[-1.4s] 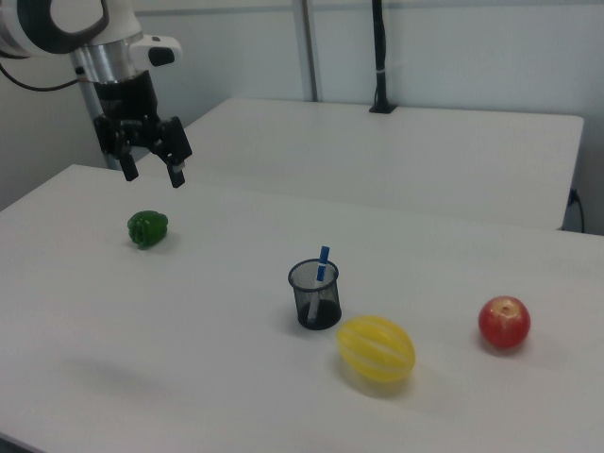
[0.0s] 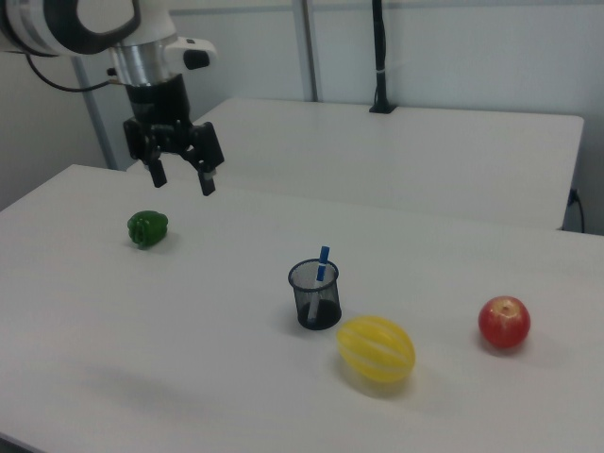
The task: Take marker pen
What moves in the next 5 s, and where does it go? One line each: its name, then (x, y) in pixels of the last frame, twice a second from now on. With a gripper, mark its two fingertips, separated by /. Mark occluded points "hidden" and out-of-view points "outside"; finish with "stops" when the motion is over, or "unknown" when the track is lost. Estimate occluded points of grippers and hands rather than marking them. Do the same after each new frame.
blue and white marker pen: (318, 284) (318, 284) (318, 284) (318, 284) (318, 284) (318, 284) (318, 284) (320, 285) (320, 270) (314, 247) (280, 219)
gripper: (208, 192)/(164, 185) (263, 186)/(221, 179) (302, 199)/(262, 192) (331, 229)/(292, 221) (344, 246)/(306, 239) (344, 252)/(315, 247) (340, 255)/(322, 252) (334, 255)/(326, 253) (334, 251)/(326, 249) (329, 210)/(321, 209) (313, 162)/(305, 161)

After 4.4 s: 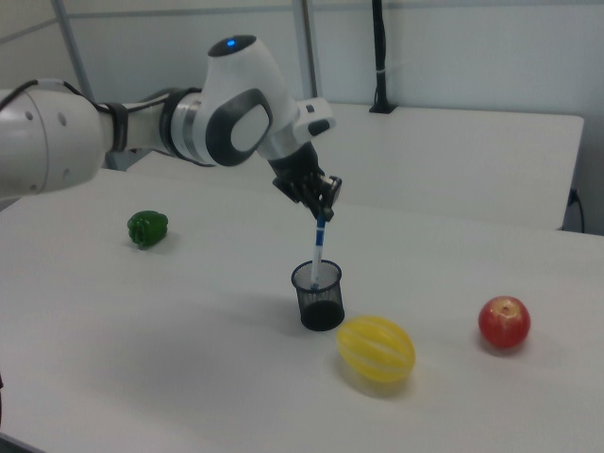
blue and white marker pen: (318, 251) (285, 222) (246, 199) (171, 215) (167, 243) (169, 272) (171, 292) (175, 299) stops
gripper: (330, 220)/(323, 219) (315, 163)/(307, 162) (259, 165)/(251, 163) (186, 182)/(179, 181) (170, 215)/(163, 214) (183, 248)/(176, 247) (188, 261)/(180, 259) (198, 258)/(168, 253) (198, 241)/(164, 235) (190, 198)/(151, 194) (192, 178)/(148, 175)

